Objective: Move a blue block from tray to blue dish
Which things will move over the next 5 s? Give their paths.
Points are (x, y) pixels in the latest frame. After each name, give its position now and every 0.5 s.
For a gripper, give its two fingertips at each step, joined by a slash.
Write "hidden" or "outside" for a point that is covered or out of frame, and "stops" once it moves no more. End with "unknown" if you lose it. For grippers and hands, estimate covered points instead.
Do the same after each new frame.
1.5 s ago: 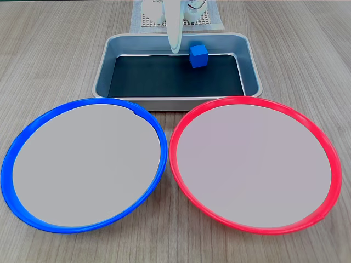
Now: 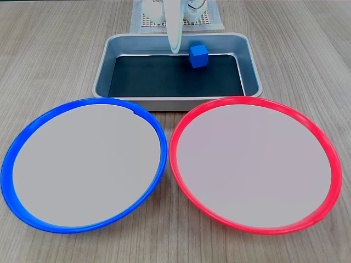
blue block: (199, 56) (199, 56) (199, 56) (197, 57) (194, 58) (192, 51) (167, 52) (110, 104) (91, 164) (103, 175) (103, 175)
white robot gripper: (174, 53)/(175, 50) outside (180, 29)/(218, 21) (179, 39)/(214, 31) (178, 55)/(207, 48) (179, 56)/(203, 52) (152, 54)/(180, 57) (94, 103)/(126, 113) (73, 152)/(107, 161) (93, 130)/(133, 134) (141, 81)/(156, 80)

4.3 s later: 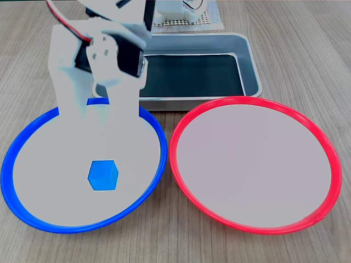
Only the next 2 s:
white robot gripper: (74, 149)/(123, 156) (122, 101)/(146, 102) (169, 52)/(169, 48) stops

